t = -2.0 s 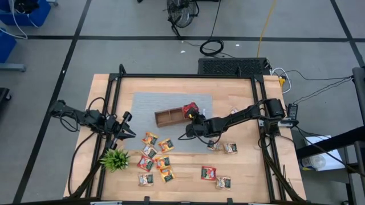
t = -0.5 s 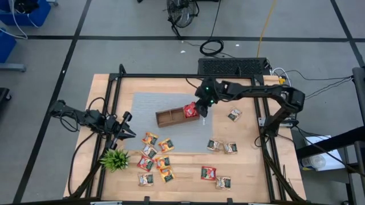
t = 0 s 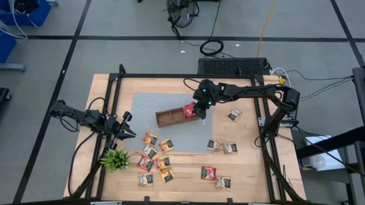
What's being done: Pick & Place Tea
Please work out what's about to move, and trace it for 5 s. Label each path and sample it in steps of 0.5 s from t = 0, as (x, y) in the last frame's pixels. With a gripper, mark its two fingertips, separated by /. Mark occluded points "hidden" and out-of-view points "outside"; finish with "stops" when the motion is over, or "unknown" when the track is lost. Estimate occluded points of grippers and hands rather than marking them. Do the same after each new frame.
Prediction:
robot's right gripper: (191, 112)/(192, 109) (191, 112)/(191, 111) (190, 114)/(190, 114) (193, 108)/(193, 108) (192, 113)/(192, 113) (196, 115)/(196, 115) (192, 118)/(192, 118) (192, 112)/(192, 107) (193, 111)/(194, 103) (193, 113)/(193, 106) (194, 117)/(194, 110)

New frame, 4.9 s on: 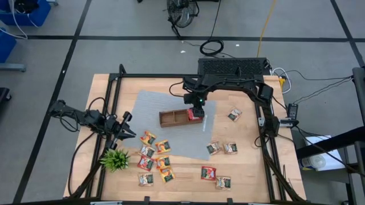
red tea bag: (194, 114) (194, 115) (194, 115) (193, 115) (192, 115) (190, 113) (189, 111) stops
robot's right gripper: (194, 117)/(194, 110) (195, 120)/(194, 113) (194, 117)/(194, 112) (192, 114)/(192, 114) (192, 112)/(192, 112) (190, 108)/(190, 108) (188, 108)/(188, 108) (187, 109)/(187, 108) (187, 111)/(186, 106) (185, 110)/(184, 102) (186, 107)/(186, 101)

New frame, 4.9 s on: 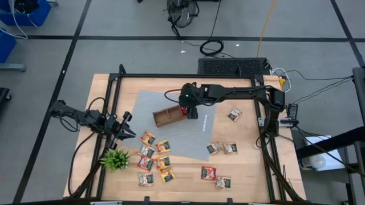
red tea bag: (187, 110) (187, 108) (186, 109) (186, 110) (186, 110) (187, 110) (187, 109) (188, 109) (187, 113) (187, 118) (186, 118)
robot's right gripper: (184, 107)/(184, 99) (189, 103)/(189, 103) (185, 104)/(185, 104) (187, 112)/(187, 112) (185, 113)/(185, 113) (185, 112)/(185, 112) (185, 104)/(185, 104) (188, 93)/(188, 93) (188, 107)/(188, 107) (189, 110)/(189, 110) (204, 116)/(204, 116)

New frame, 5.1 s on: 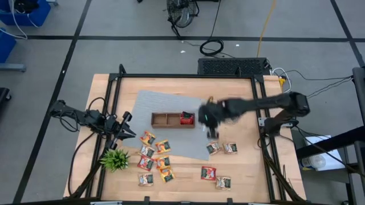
red tea bag: (186, 118) (186, 118) (186, 118) (186, 118) (186, 118) (186, 118) (186, 118) (187, 118) (187, 113) (188, 109) (188, 109)
red tea bag: (209, 173) (209, 173) hidden hidden hidden hidden (191, 147) (190, 122) (186, 115) (185, 112) (186, 112)
robot's right gripper: (206, 126)/(206, 126) (212, 182)/(208, 170) (209, 182)/(205, 168) (213, 174)/(212, 162) (212, 170)/(213, 165) (204, 170)/(204, 170) (186, 144)/(186, 144) (184, 126)/(184, 126) (182, 119)/(182, 118) (183, 114)/(183, 114) (183, 109)/(183, 109)

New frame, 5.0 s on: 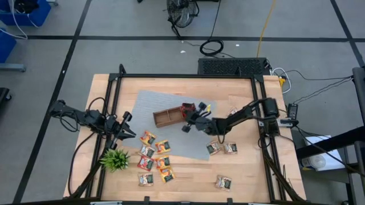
red tea bag: (188, 109) (188, 108) (188, 108) (188, 108) (188, 109) (188, 109) (189, 111) (190, 114) (191, 117) stops
red tea bag: (186, 112) (187, 112) (187, 110) (188, 110) (187, 111) (187, 111) hidden hidden hidden (191, 120) (191, 120)
robot's right gripper: (183, 109)/(183, 109) (183, 108)/(183, 107) (182, 111)/(183, 110) (180, 115)/(183, 111) (183, 107)/(185, 103) (186, 113)/(186, 113) (187, 114)/(187, 114) (190, 116)/(190, 116) (189, 122)/(189, 122) (187, 116)/(187, 116) (192, 117)/(192, 117)

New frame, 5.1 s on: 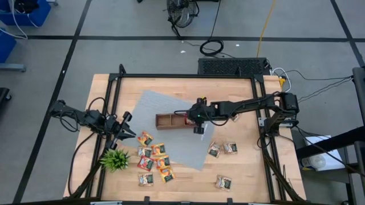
robot's left gripper: (136, 136)/(136, 137) (136, 136)/(136, 137) (136, 136)/(135, 137) (137, 137)/(136, 138) (140, 134)/(140, 136) (143, 134)/(143, 135) (143, 133)/(142, 134) (143, 132)/(143, 133) (158, 139)/(155, 147) (149, 158)/(148, 169) (144, 160)/(142, 171)
robot's right gripper: (191, 117)/(191, 117) (188, 123)/(188, 123) (195, 125)/(195, 125) (203, 125)/(203, 124) stops

